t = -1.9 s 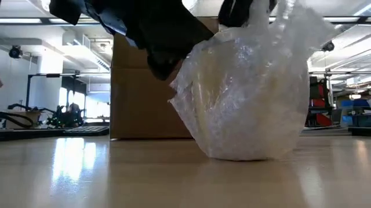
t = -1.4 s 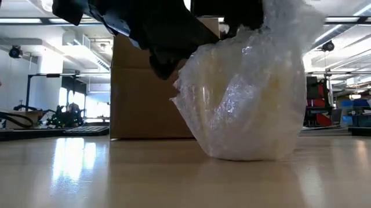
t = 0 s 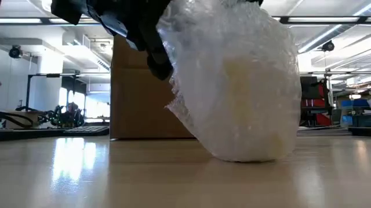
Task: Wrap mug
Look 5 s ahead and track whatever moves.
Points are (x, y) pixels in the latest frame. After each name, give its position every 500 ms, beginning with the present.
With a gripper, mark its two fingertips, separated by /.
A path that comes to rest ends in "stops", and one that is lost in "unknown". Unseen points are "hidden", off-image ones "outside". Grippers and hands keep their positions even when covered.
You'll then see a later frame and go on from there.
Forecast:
bubble-wrapped yellow mug: (238, 87) (246, 90) (254, 94) (256, 95) (255, 95) stops
left gripper: (213, 45)/(162, 79) (203, 45)/(155, 73) (193, 45)/(147, 67) (191, 53)/(146, 70) (195, 66)/(150, 79) (209, 50)/(158, 73) (216, 49)/(161, 74) (218, 49)/(161, 75) (218, 49)/(161, 75) (219, 51)/(162, 75) (221, 52)/(162, 75)
right gripper: (245, 33)/(231, 28) (245, 44)/(231, 38) (246, 56)/(232, 49) (246, 60)/(231, 53) (244, 60)/(229, 53) (241, 53)/(227, 46) (248, 34)/(235, 28) (245, 46)/(232, 40) (250, 39)/(237, 33) (250, 45)/(235, 38) (247, 47)/(232, 40)

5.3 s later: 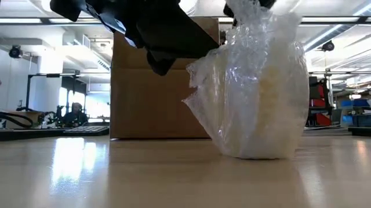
bubble-wrapped yellow mug: (253, 93) (256, 92) (257, 92) (258, 92) (261, 92) (262, 92) (264, 91) (265, 91) (266, 90) (266, 90) (272, 86)
right gripper: (249, 27)/(235, 23) (239, 60)/(225, 49) (243, 58)/(228, 48) (246, 57)/(232, 46) (252, 32)/(238, 25) (253, 24)/(239, 22) (242, 51)/(227, 44) (243, 59)/(227, 51) (272, 29)/(249, 22) (304, 35)/(249, 20) (326, 77)/(243, 38)

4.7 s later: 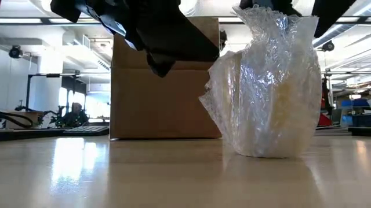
bubble-wrapped yellow mug: (266, 90) (269, 64) (265, 32) hidden (168, 38) hidden hidden hidden hidden hidden hidden
left gripper: (218, 56)/(162, 77) (211, 55)/(158, 74) (183, 57)/(138, 68) (153, 64)/(116, 67) (151, 68)/(115, 69) (151, 69)/(114, 69) (148, 50)/(114, 61) (141, 49)/(110, 59) (133, 60)/(102, 73) (125, 57)/(95, 76) (119, 47)/(88, 72)
right gripper: (317, 37)/(249, 19) (316, 56)/(240, 23) (301, 25)/(235, 0) outside (179, 44)/(157, 28) (179, 52)/(154, 38) (230, 2)/(209, 3) (249, 19)/(257, 24) (260, 40)/(285, 58) (270, 48)/(294, 74) (283, 53)/(305, 79)

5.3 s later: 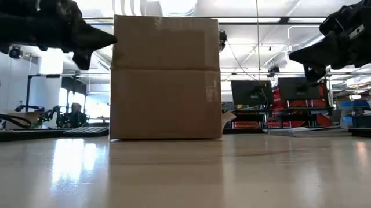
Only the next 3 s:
left gripper: (116, 40)/(85, 69) (92, 27)/(74, 62) (92, 45)/(74, 76) (94, 53)/(74, 79) (96, 61)/(74, 83) (97, 71)/(74, 88) (98, 81)/(75, 93)
right gripper: (290, 56)/(311, 82) (290, 50)/(310, 77) (293, 50)/(310, 77) stops

